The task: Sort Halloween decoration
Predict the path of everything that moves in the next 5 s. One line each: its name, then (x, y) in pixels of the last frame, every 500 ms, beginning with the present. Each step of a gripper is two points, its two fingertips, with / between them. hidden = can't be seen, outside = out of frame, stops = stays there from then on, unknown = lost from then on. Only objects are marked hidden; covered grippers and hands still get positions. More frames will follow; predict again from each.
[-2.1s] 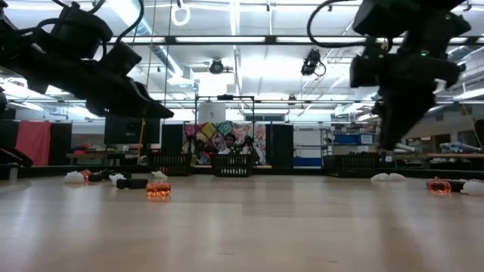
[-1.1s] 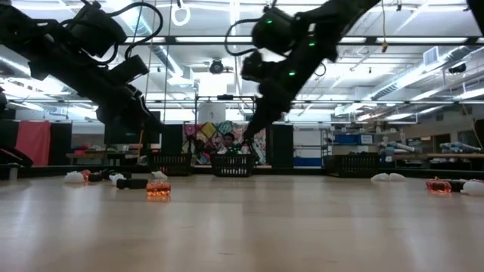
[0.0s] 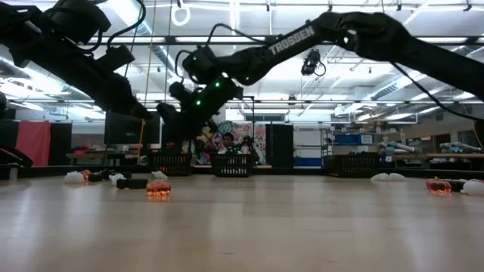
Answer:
orange translucent pumpkin: (166, 143) (167, 151) (167, 153) hidden hidden hidden hidden hidden hidden hidden hidden
robot's right gripper: (163, 141)/(170, 142) (167, 149)/(174, 150) (164, 152)/(174, 152) (159, 143)/(171, 145) (163, 109)/(173, 111) (174, 91)/(181, 91) (177, 95)/(183, 93) (187, 98)/(192, 96) (206, 107)/(209, 104) (215, 130)/(217, 127) (207, 122)/(206, 125)

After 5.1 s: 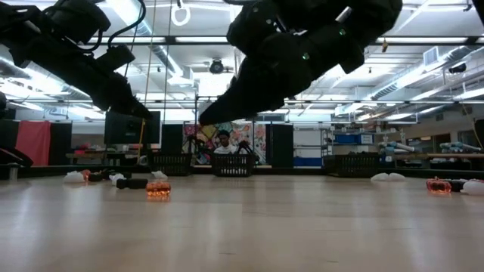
black Halloween figurine: (132, 184) (132, 184) (132, 184) (132, 184) (132, 184) (132, 184) (134, 184) (157, 174) (195, 152) (246, 132) (296, 123)
robot's left gripper: (149, 115)/(151, 117) (156, 112)/(152, 111) (146, 109)/(130, 102) (148, 144)/(132, 143) (150, 166)/(133, 172) (141, 190)/(127, 196) (133, 195)/(131, 196) (154, 184)/(153, 185) (199, 159)/(198, 159) (260, 135)/(260, 135) (304, 125)/(305, 125)
robot's right gripper: (205, 116)/(203, 120) (204, 113)/(202, 118) (265, 90)/(266, 90) (283, 104)/(288, 104) (287, 109)/(292, 109) (287, 109)/(291, 109) (287, 109)/(292, 109) (293, 86)/(298, 87) (313, 89)/(320, 86) (335, 75)/(347, 70) (345, 70)/(359, 64)

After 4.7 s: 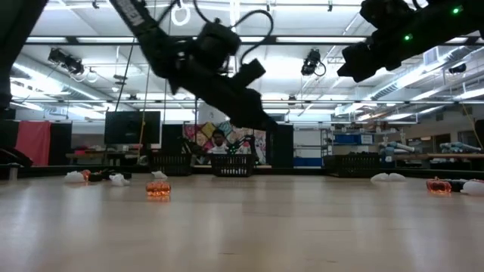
black Halloween figurine: (269, 125) (315, 122) (337, 125) (337, 134) (337, 144) hidden hidden hidden hidden hidden hidden
robot's left gripper: (282, 131)/(282, 131) (319, 122)/(320, 123) (341, 123)/(342, 124) (345, 130)/(346, 130) (340, 146)/(341, 146) (339, 145)/(345, 145) (332, 128)/(339, 128) (323, 117)/(325, 117) (264, 105)/(264, 105) (214, 119)/(214, 119) (200, 110)/(199, 110)
robot's right gripper: (339, 73)/(352, 67) (345, 70)/(359, 63) (346, 66)/(359, 61) (349, 60)/(360, 56) (349, 61)/(360, 56) (349, 61)/(360, 56) (349, 54)/(360, 50) (352, 42)/(361, 39) (327, 46)/(332, 47) (320, 113)/(324, 116) (291, 126)/(293, 128)

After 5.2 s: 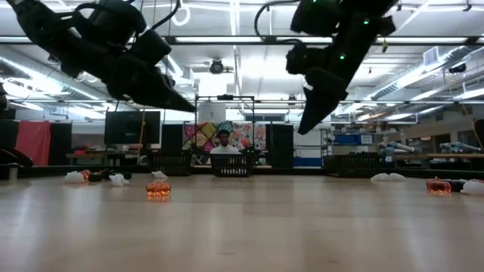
white ghost figurine: (396, 178) (396, 178) (396, 178) (396, 178) (396, 178) (396, 178) (369, 168) (312, 155) (251, 141) hidden hidden
robot's right gripper: (302, 134)/(305, 133) (369, 161)/(370, 158) (381, 161)/(385, 158) (401, 173)/(404, 168) (398, 182)/(400, 179) (398, 182)/(398, 181) (382, 173)/(382, 173) (309, 155)/(310, 155) (236, 138)/(238, 138) (231, 159)/(233, 159) (234, 141)/(238, 142)

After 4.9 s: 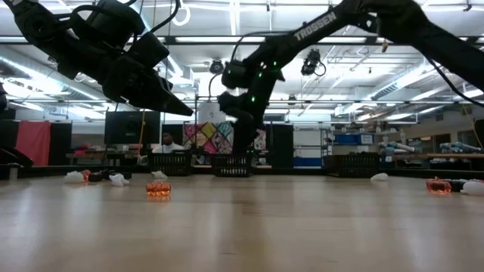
orange translucent pumpkin: (436, 184) (436, 184) (436, 184) (436, 184) (436, 184) (436, 184) (436, 184) (436, 184) (436, 184) (390, 163) (308, 150)
robot's right gripper: (233, 152)/(237, 153) (267, 133)/(269, 134) (355, 162)/(355, 160) (419, 162)/(416, 161) (434, 164)/(434, 163) (444, 177)/(454, 176) (429, 179)/(441, 178) (437, 189)/(451, 189) (436, 189)/(443, 189) (389, 167)/(394, 170) (305, 143)/(310, 149)

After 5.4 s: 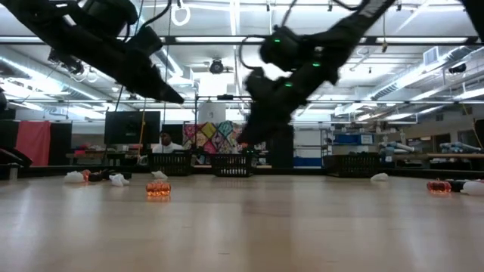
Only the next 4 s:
orange translucent pumpkin: (243, 139) (178, 125) (168, 139) (170, 142) hidden hidden hidden hidden hidden
robot's left gripper: (182, 101)/(182, 101) (167, 88)/(167, 88) (165, 89)/(166, 89) (165, 89)/(166, 89) (165, 89)/(166, 89) (160, 97)/(160, 97) (163, 99)/(163, 99) (172, 109)/(172, 109) (174, 109)/(174, 109)
robot's right gripper: (237, 141)/(241, 146) (173, 123)/(179, 126) (164, 138)/(171, 140) (171, 147)/(178, 148) (166, 145)/(177, 148) (176, 98)/(186, 100) (222, 107)/(228, 109) (402, 128)/(393, 131) (480, 155)/(458, 153)

